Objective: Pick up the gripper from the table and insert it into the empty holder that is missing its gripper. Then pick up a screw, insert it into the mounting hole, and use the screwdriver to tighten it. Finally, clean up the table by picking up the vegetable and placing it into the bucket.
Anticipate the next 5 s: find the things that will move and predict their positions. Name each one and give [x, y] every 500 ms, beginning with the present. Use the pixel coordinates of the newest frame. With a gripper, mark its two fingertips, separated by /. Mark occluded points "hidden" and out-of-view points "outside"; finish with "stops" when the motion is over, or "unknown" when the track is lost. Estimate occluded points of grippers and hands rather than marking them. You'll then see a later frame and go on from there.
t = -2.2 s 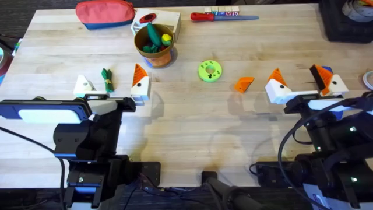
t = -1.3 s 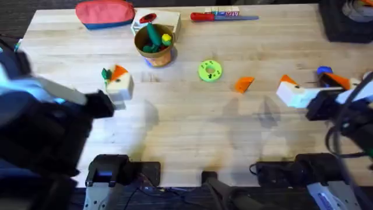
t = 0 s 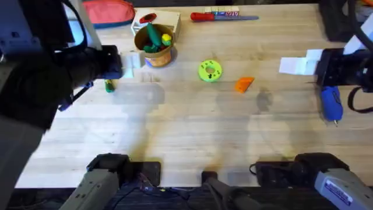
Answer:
orange gripper finger: [244, 84] [244, 84] [244, 84] [244, 84] [244, 84] [244, 84] [244, 84] [244, 84] [244, 84] [248, 78] [251, 69]
left gripper: [119, 51]/[141, 60] [128, 15]/[201, 44] [136, 20]/[205, 51] [144, 31]/[207, 63] [153, 65]/[204, 94] [158, 79]/[204, 108] [160, 81]/[206, 109] [163, 83]/[207, 111] stops
right gripper: [287, 68]/[296, 68] [287, 68]/[296, 68] [287, 68]/[296, 68] [287, 68]/[296, 68] [287, 68]/[296, 68] [279, 72]/[289, 70] [266, 80]/[277, 74] [253, 87]/[265, 78] [241, 88]/[249, 79] [245, 81]/[251, 74] [251, 70]/[255, 67]

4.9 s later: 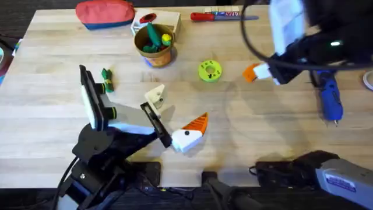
orange gripper finger: [251, 73] [240, 60] [194, 80] [177, 83] [175, 90] [170, 96] [166, 93] [162, 91] [164, 91] [166, 92] [167, 92]
left gripper: [164, 85]/[207, 112] [164, 85]/[207, 112] [164, 85]/[207, 112] [164, 85]/[207, 112] [164, 85]/[207, 112] [164, 85]/[207, 112] [160, 83]/[204, 107] [155, 81]/[201, 101] [158, 82]/[203, 105] [177, 85]/[205, 107] [182, 86]/[206, 108]
right gripper: [251, 75]/[255, 70] [243, 58]/[245, 63] [198, 79]/[200, 86] [183, 80]/[187, 88] [181, 86]/[185, 94] [175, 91]/[180, 99] [169, 86]/[174, 95] [163, 82]/[168, 92] [161, 83]/[168, 95] [157, 81]/[172, 95] [189, 50]/[208, 58]

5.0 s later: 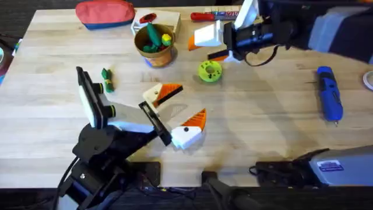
orange gripper finger: [167, 92] [167, 91] [167, 91] [167, 91] [167, 91] [170, 93] [175, 96] [173, 98] [174, 98] hidden hidden
left gripper: [182, 86]/[206, 108] [182, 86]/[206, 109] [182, 86]/[206, 109] [182, 86]/[206, 109] [182, 86]/[206, 109] [186, 88]/[208, 114] [191, 93]/[211, 121] [190, 94]/[211, 122] stops
right gripper: [189, 50]/[208, 58] [205, 75]/[215, 75] [208, 78]/[212, 78] [209, 69]/[212, 69] [210, 60]/[213, 61] [192, 68]/[195, 70] [168, 92]/[172, 93] [164, 97]/[167, 98] [164, 96]/[167, 98] [163, 96]/[167, 98] [160, 99]/[172, 92]

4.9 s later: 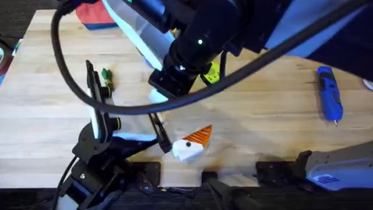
orange gripper finger: hidden [176, 97] [177, 99] [183, 107] [185, 110] stops
small black screw: hidden hidden [166, 99] [170, 108] [172, 112] stops
blue electric screwdriver: [330, 95] [330, 95] [330, 95] [330, 95] [330, 95] [330, 95] [330, 95] [330, 95] [331, 95] [341, 83] [351, 71]
left gripper: [193, 95]/[212, 124] [193, 95]/[212, 124] [194, 97]/[211, 122] [199, 104]/[205, 113] [201, 107]/[202, 109] stops
right gripper: [161, 98]/[169, 95] [174, 102]/[197, 77] [235, 97]/[265, 65] [243, 108]/[274, 86] [271, 82]/[292, 77] [302, 80]/[339, 84] [312, 79]/[349, 80] [305, 83]/[340, 85] [319, 85]/[338, 85] [335, 69]/[353, 74] [351, 54]/[368, 63]

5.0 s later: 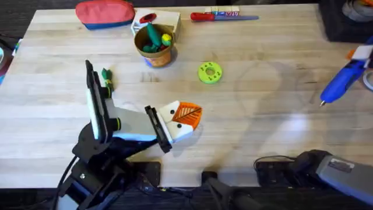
blue electric screwdriver: [351, 71] [346, 40] [268, 41] [208, 49] [178, 54] [174, 57] [173, 57] [173, 57] [173, 57] [174, 59] [181, 42]
right gripper: [351, 54]/[368, 63] [358, 17]/[372, 28] [272, 23]/[287, 9] [199, 42]/[223, 25] [163, 51]/[189, 34] [159, 58]/[184, 40] [157, 58]/[182, 39] [157, 58]/[182, 39] [157, 58]/[182, 39] [159, 59]/[184, 41] [164, 43]/[192, 26]

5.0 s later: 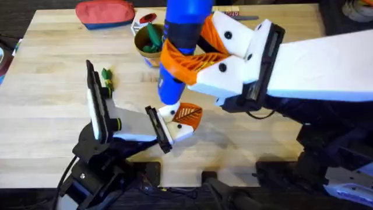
orange gripper finger: [185, 110] [185, 110] [185, 110] [185, 110] [176, 97] [150, 91] hidden hidden [118, 71] [115, 80] [114, 79]
small black screw: [173, 113] [173, 113] [173, 113] [173, 113] [165, 97] [137, 92] hidden hidden hidden hidden hidden
blue electric screwdriver: [181, 42] [223, 30] [243, 30] [247, 40] [249, 44] stops
left gripper: [202, 107]/[203, 109] [202, 107]/[203, 109] [202, 107]/[203, 109] [202, 107]/[203, 109] [193, 95]/[212, 125] [164, 84]/[190, 96] [162, 76]/[178, 82] [148, 63]/[124, 77] [123, 72]/[96, 85] [114, 83]/[104, 84] [114, 81]/[108, 81]
right gripper: [164, 43]/[192, 26] [209, 19]/[230, 11] [230, 24]/[246, 11] [234, 48]/[247, 21] [234, 62]/[254, 33] [233, 45]/[245, 32] [228, 40]/[236, 34] [225, 45]/[231, 39] [224, 46]/[231, 40] [222, 47]/[228, 41] [221, 47]/[228, 41]

